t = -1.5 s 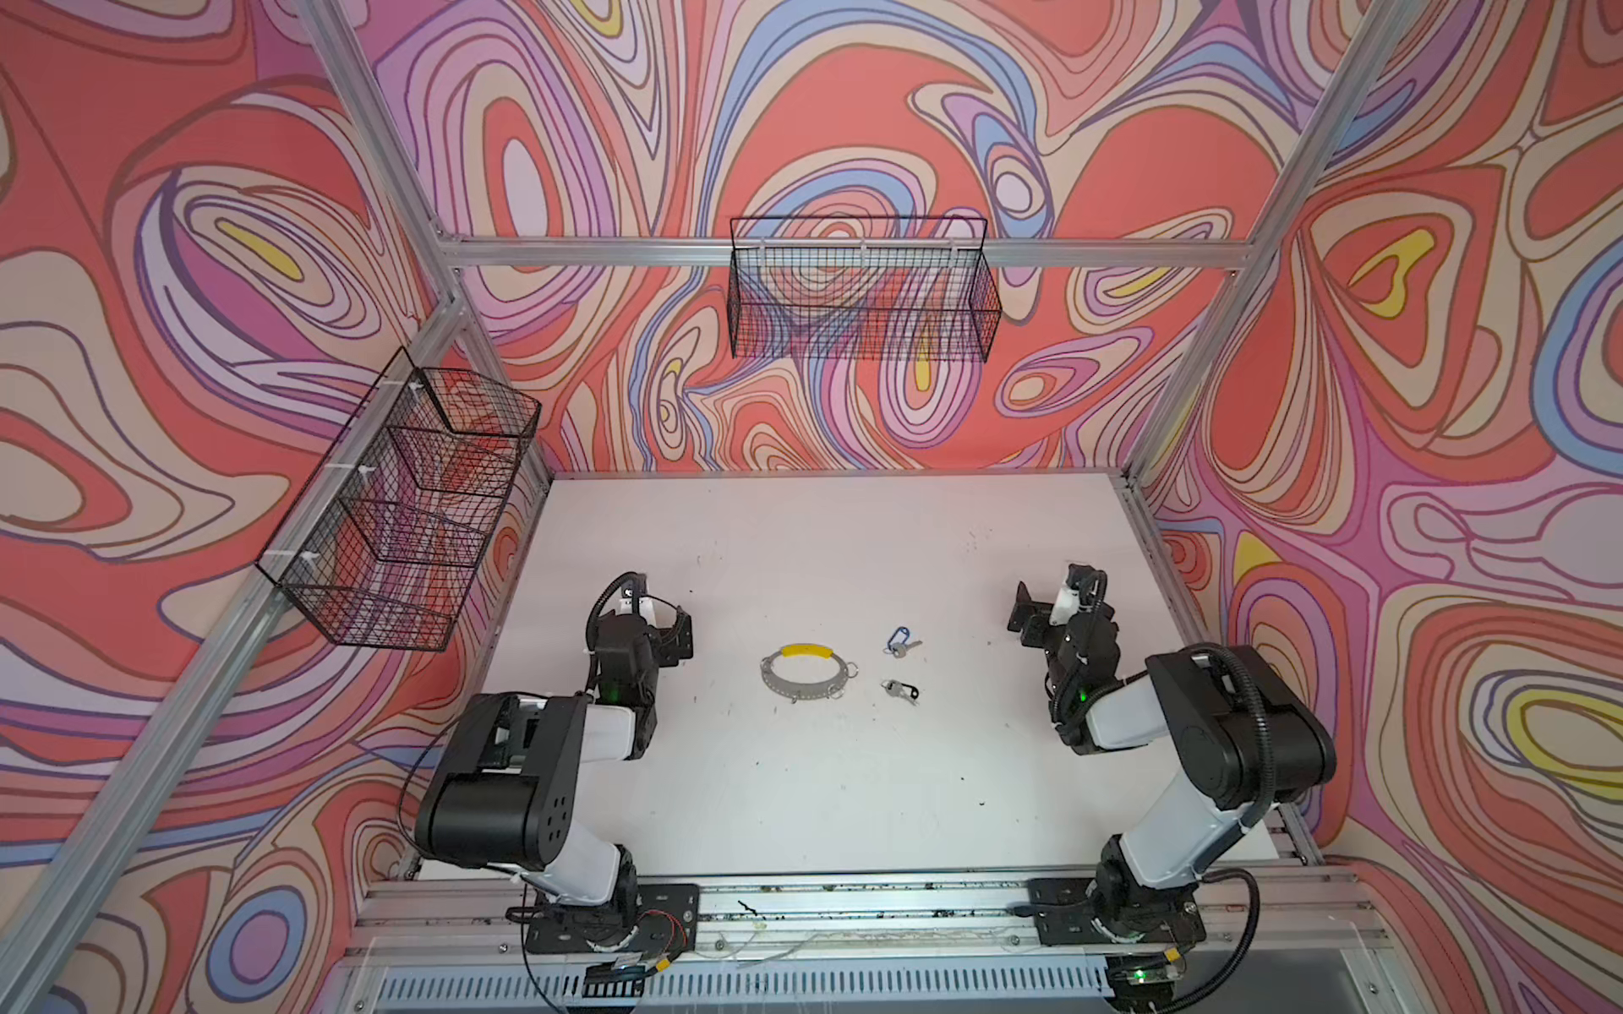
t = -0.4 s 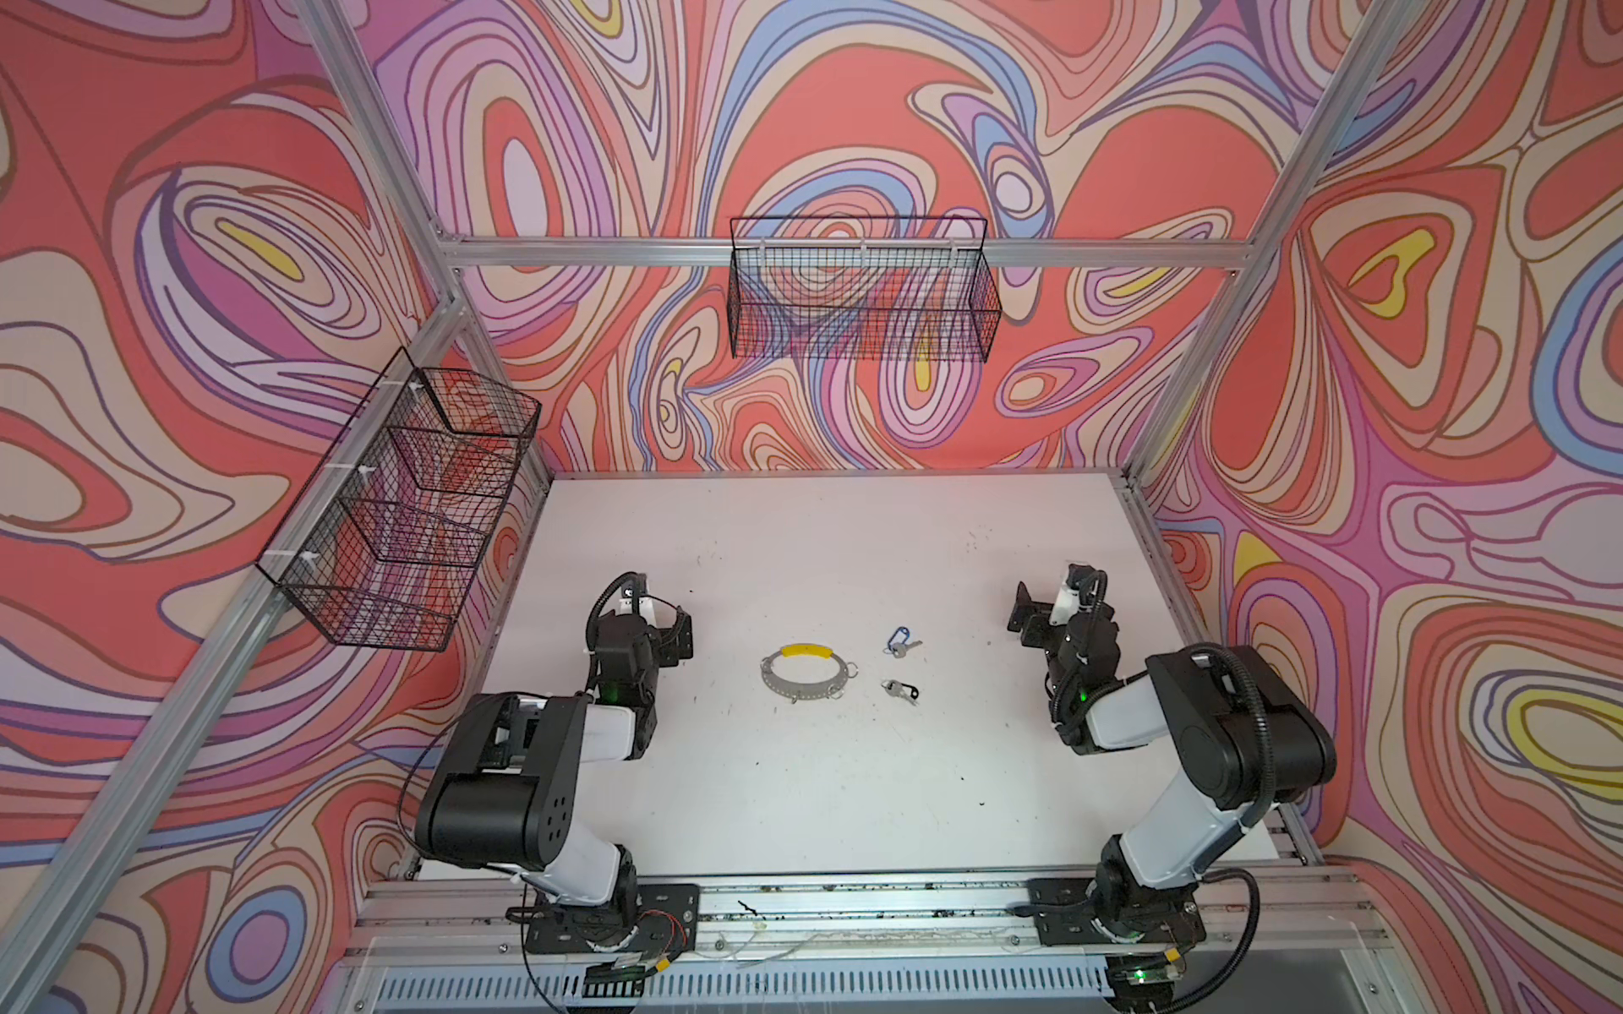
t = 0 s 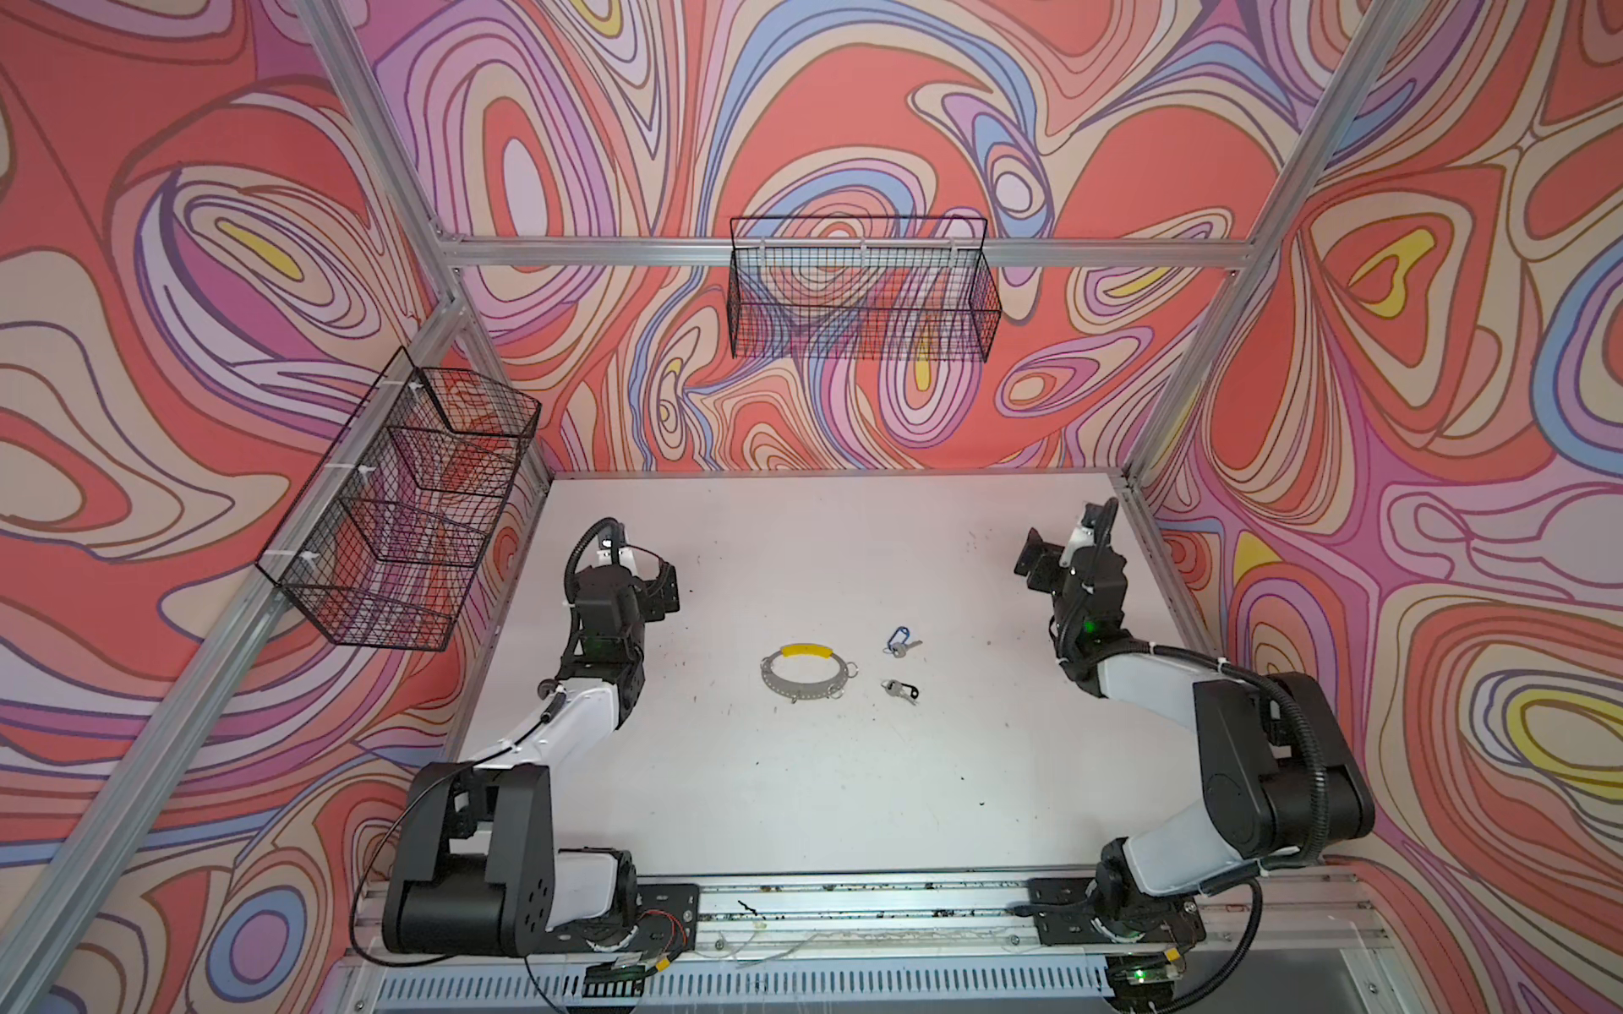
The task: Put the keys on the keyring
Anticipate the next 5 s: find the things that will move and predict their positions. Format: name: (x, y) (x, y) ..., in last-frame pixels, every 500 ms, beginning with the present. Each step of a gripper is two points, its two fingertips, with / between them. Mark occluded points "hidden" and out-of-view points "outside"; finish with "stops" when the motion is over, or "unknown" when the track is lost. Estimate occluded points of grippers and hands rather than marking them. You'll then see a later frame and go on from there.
large metal keyring with yellow grip: (806, 672) (805, 671) (804, 670) (802, 670) (799, 670) (801, 663) (797, 654) (793, 650) (794, 620) (786, 580) (786, 588)
robot's left gripper: (594, 569)/(659, 562) (648, 565)/(690, 557) (727, 651)/(758, 640) (745, 665)/(767, 654) (756, 673)/(774, 662) (759, 673)/(775, 662) (758, 674)/(774, 664) (756, 677)/(772, 667) (725, 661)/(746, 647) (739, 610)/(760, 602) (750, 611)/(761, 606)
robot's right gripper: (1031, 534)/(1090, 547) (955, 541)/(1002, 548) (826, 661)/(866, 660) (814, 673)/(850, 675) (811, 665)/(842, 673) (816, 659)/(840, 669) (813, 642)/(829, 649) (818, 648)/(819, 648) (838, 627)/(838, 627) (832, 575)/(832, 575) (832, 582)/(832, 582)

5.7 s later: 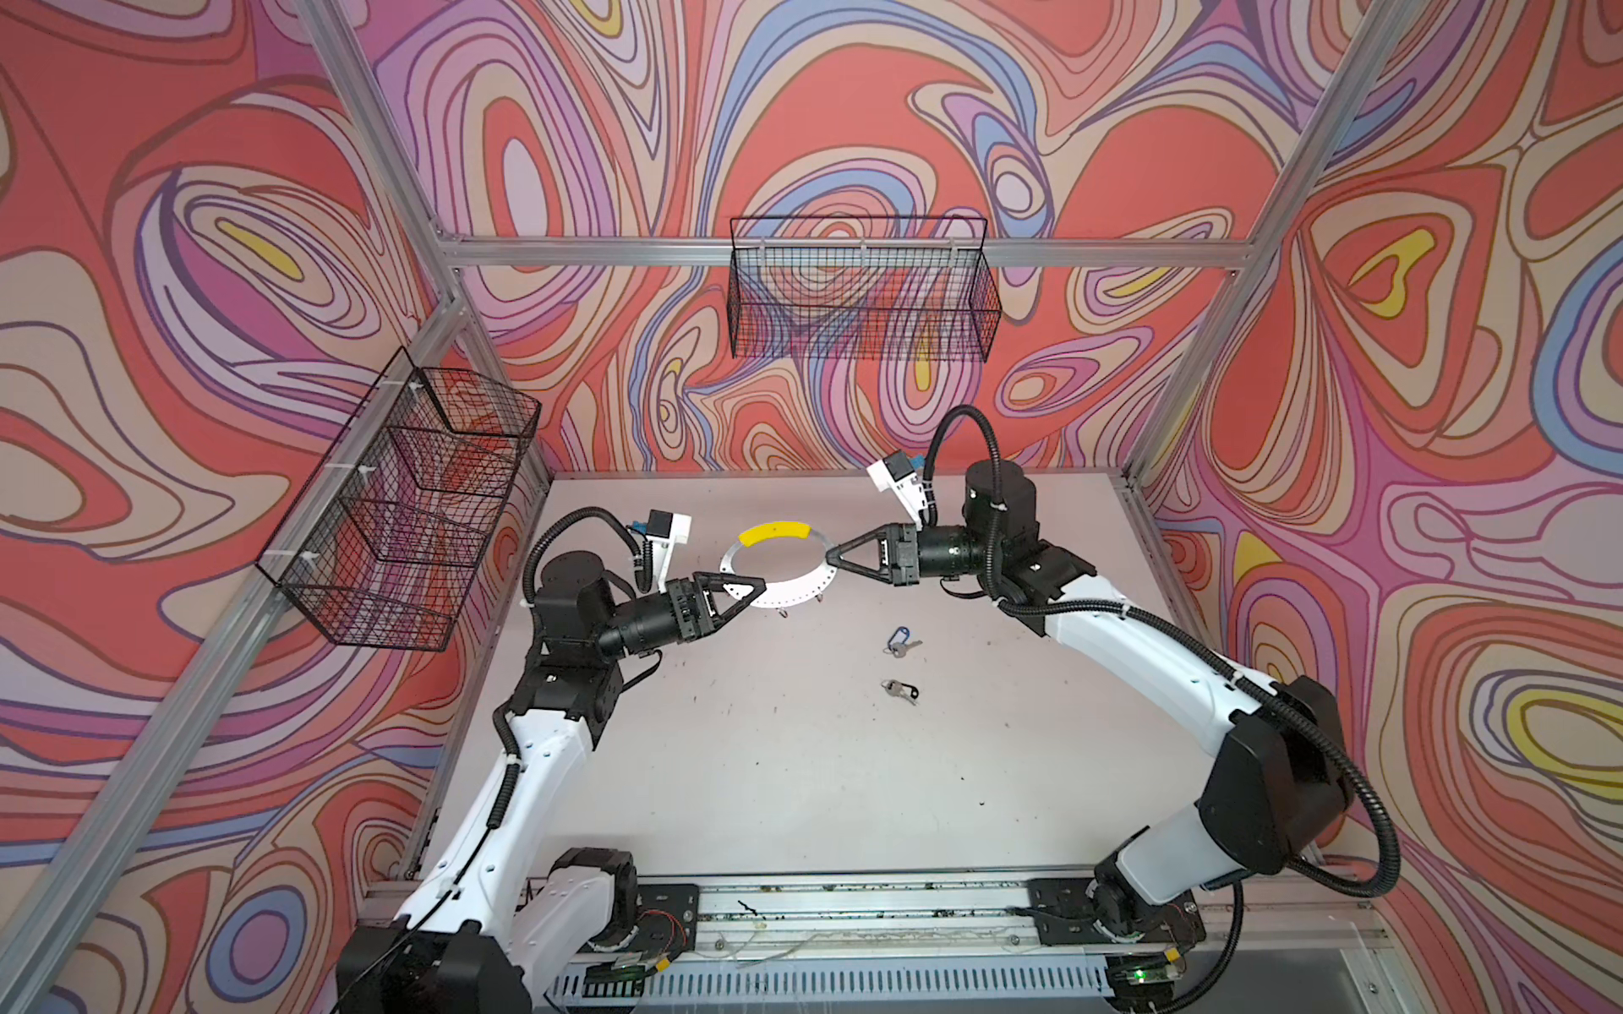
large metal keyring with yellow grip: (779, 565) (766, 548) (766, 532) (773, 535) (778, 537) (775, 538) stops
robot's left gripper: (753, 593)/(763, 587) (762, 564)/(769, 560) stops
robot's right gripper: (828, 558)/(828, 558) (818, 544)/(818, 544) (818, 545)/(818, 545) (873, 529)/(882, 528) (893, 612)/(909, 609) (891, 661)/(904, 656) (889, 690)/(903, 682) (891, 690)/(901, 684) stops

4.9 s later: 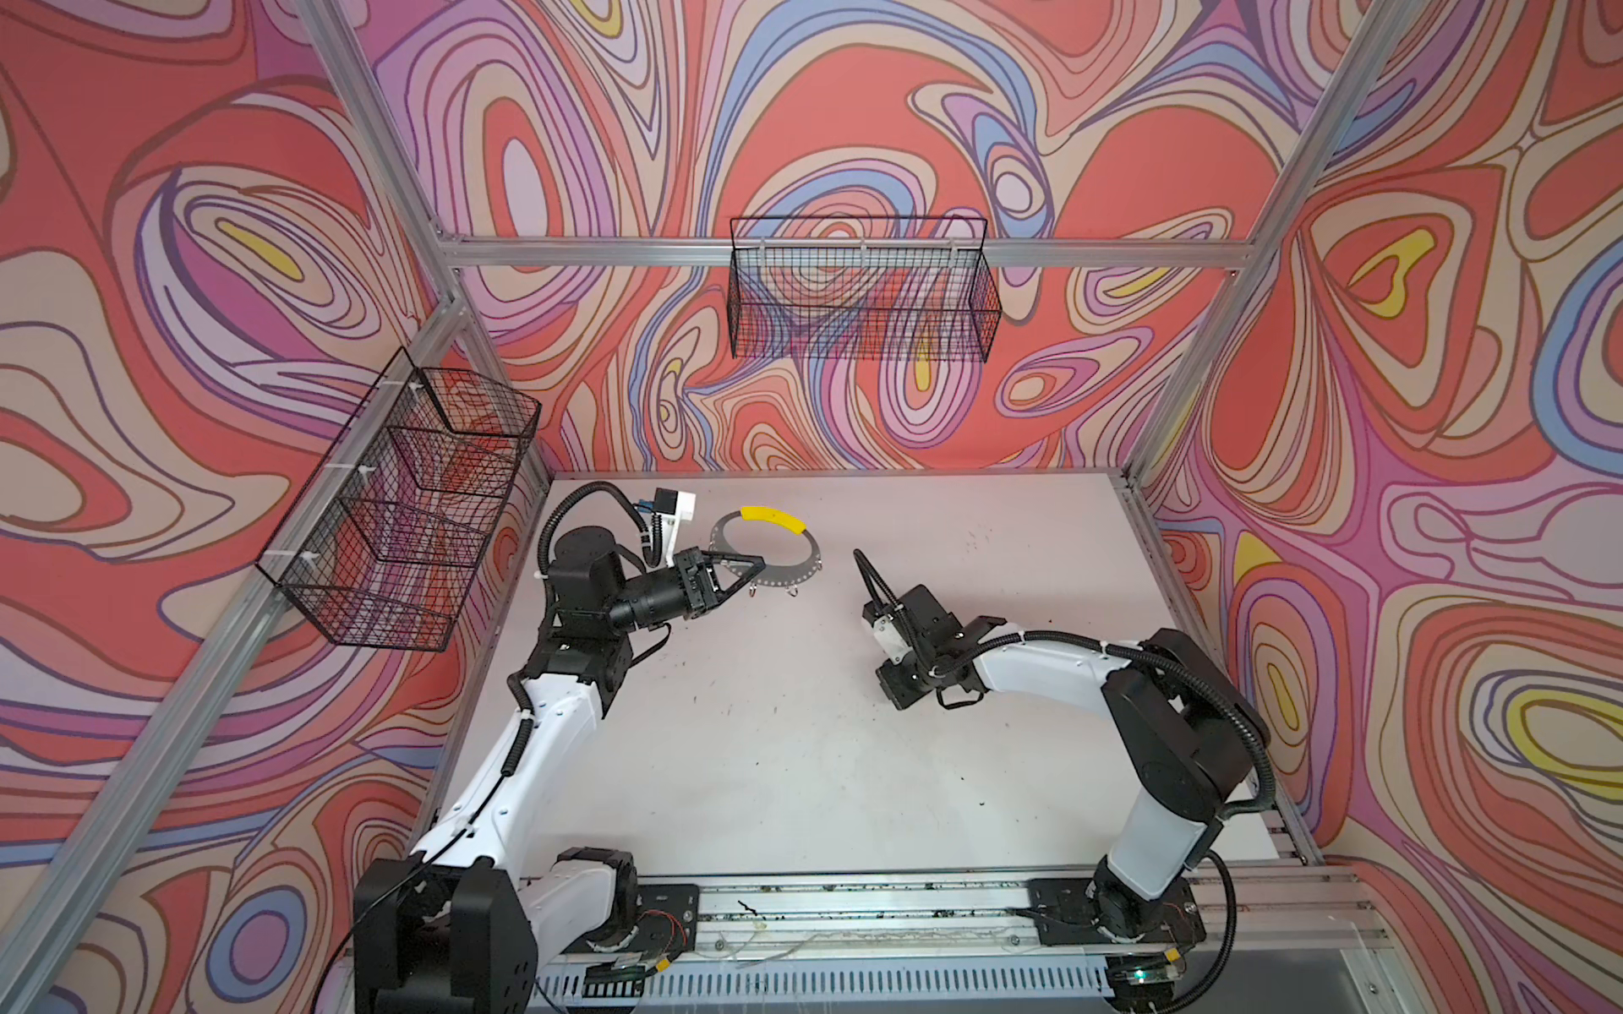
large metal keyring with yellow grip: (766, 545) (763, 550) (763, 550) (763, 550) (756, 548) (744, 536) (753, 495) stops
key with black tag: hidden hidden hidden hidden hidden (870, 659) (828, 574) (807, 557) (795, 557) stops
robot's left gripper: (762, 564)/(762, 564) (761, 567)/(761, 567) (760, 568)/(760, 568) (760, 570)/(760, 570) (756, 572)/(756, 572) (744, 557)/(744, 556) (759, 509)/(759, 509) stops
robot's right gripper: (887, 684)/(890, 682) (888, 685)/(895, 681) (890, 686)/(897, 682) (890, 687)/(893, 685) (890, 686)/(890, 686) (881, 652)/(881, 652) (834, 546)/(834, 546) (806, 559)/(806, 559) (801, 549)/(801, 549) stops

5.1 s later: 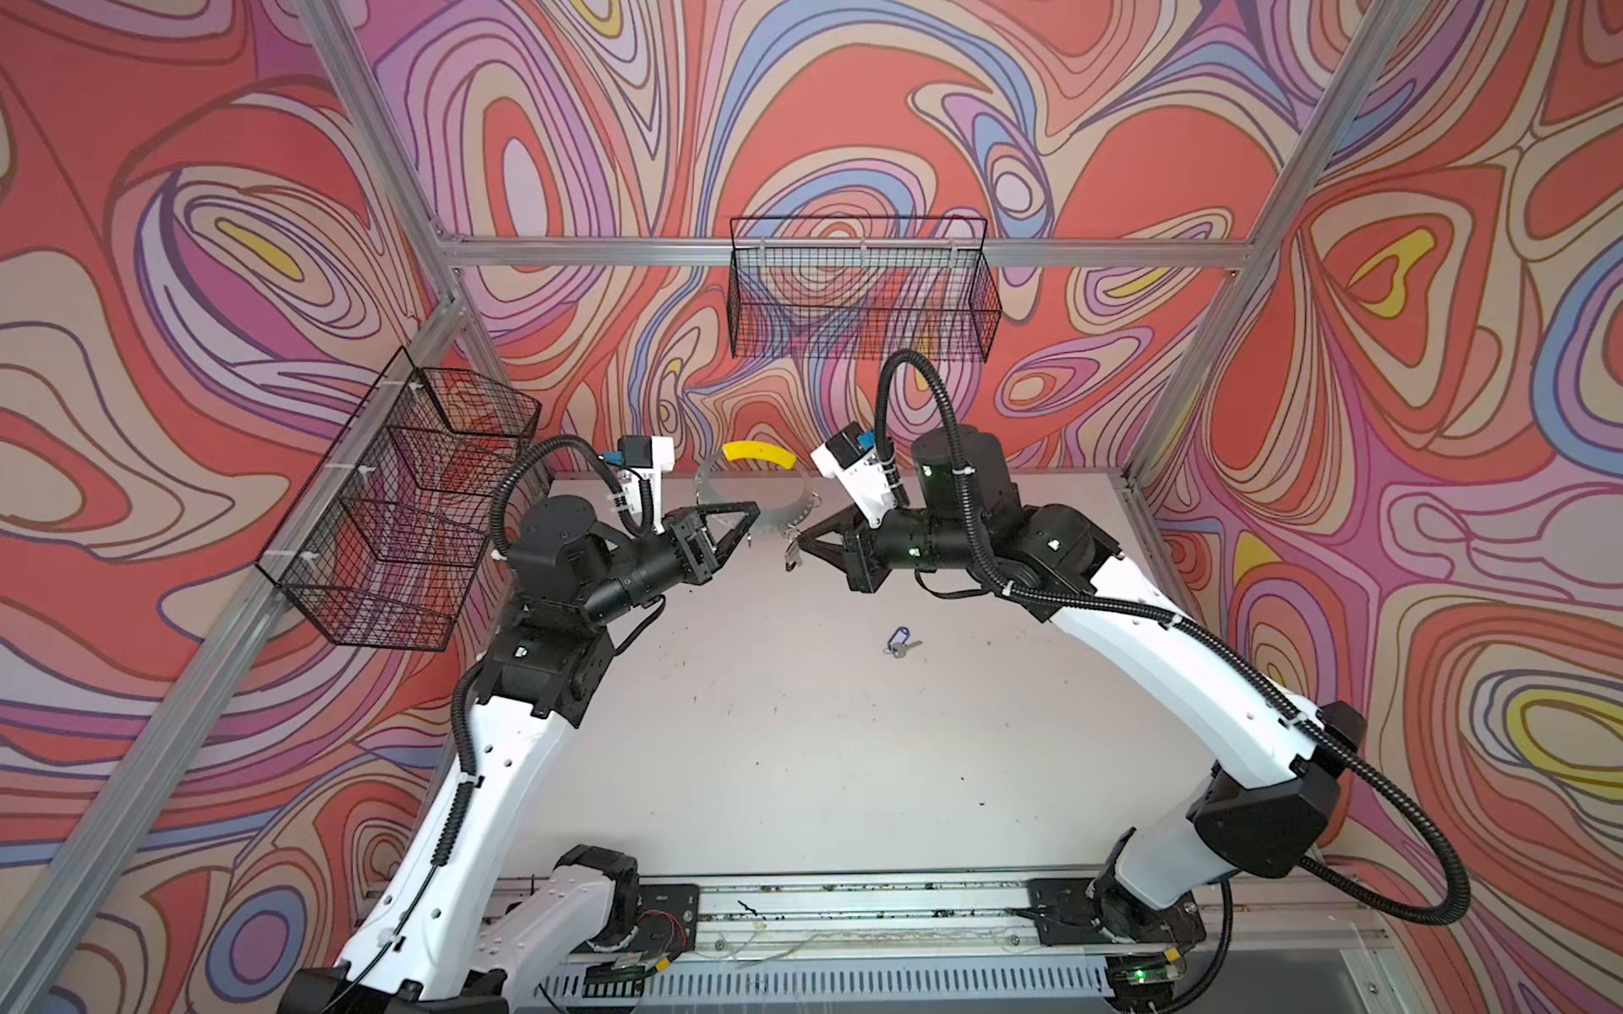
robot's right gripper: (800, 542)/(800, 542) (802, 538)/(802, 538) (802, 549)/(802, 549) (801, 556)/(801, 556) (799, 554)/(807, 547) (809, 524)/(823, 509) (796, 532)/(809, 519) (790, 527)/(799, 518) stops

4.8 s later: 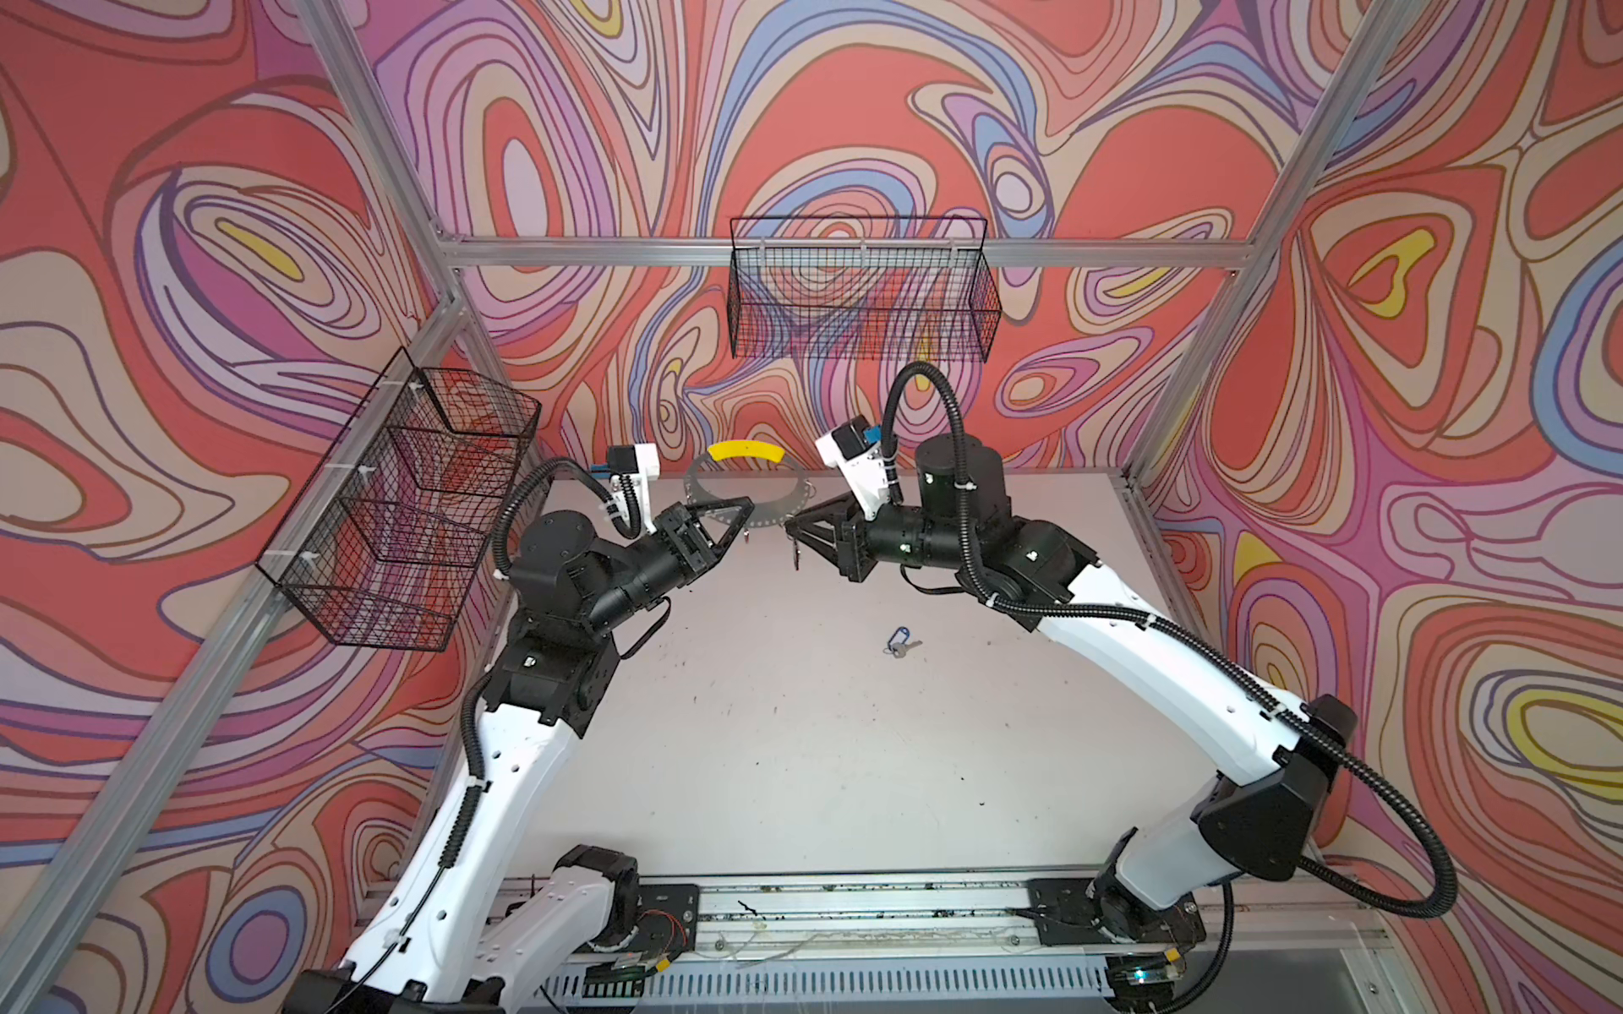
large metal keyring with yellow grip: (746, 484) (748, 484) (747, 487) (746, 489) (746, 489) (746, 491) (746, 493) (746, 506) (756, 537) (787, 567) (781, 560)
key with black tag: (796, 550) (791, 550) (792, 553) (796, 553) (791, 555) (791, 557) (791, 558) (791, 562) (796, 575) stops
robot's left gripper: (750, 504)/(750, 504) (751, 505)/(751, 505) (752, 508)/(752, 508) (751, 508)/(751, 508) (751, 510)/(751, 510) (751, 513)/(751, 513) (751, 514)/(751, 514) (751, 521)/(754, 519) (732, 554)/(744, 538) (731, 599)/(747, 585) (781, 635)/(807, 636)
robot's right gripper: (787, 526)/(792, 522) (786, 529)/(792, 524) (786, 530)/(795, 523) (787, 530)/(793, 525) (786, 531)/(793, 527) (787, 534)/(794, 529) (792, 531)/(792, 531) (791, 535)/(791, 535) (792, 546)/(792, 546) (812, 571)/(812, 571) (807, 563)/(807, 563)

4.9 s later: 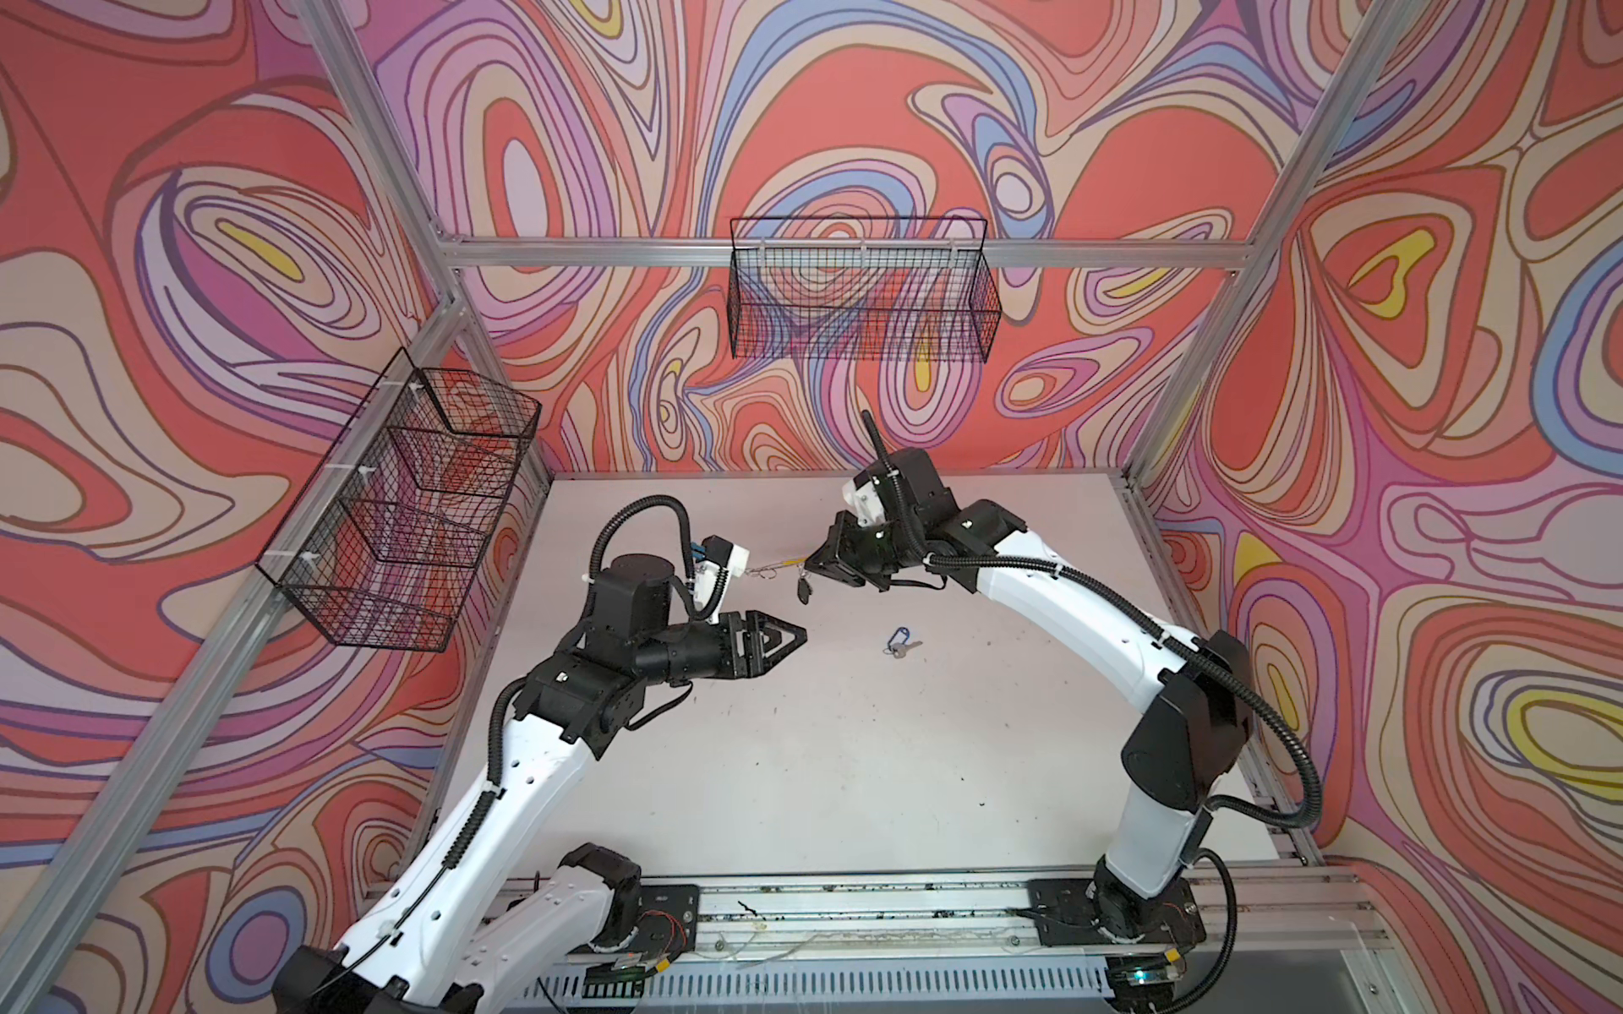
robot's left gripper: (780, 636)/(803, 634) (782, 611)/(812, 614) (794, 586)/(824, 592) (794, 579)/(813, 582) (799, 579)/(802, 580) (796, 585)/(797, 585) (797, 603)/(805, 605) (782, 609)/(801, 614) (800, 567)/(812, 574) stops

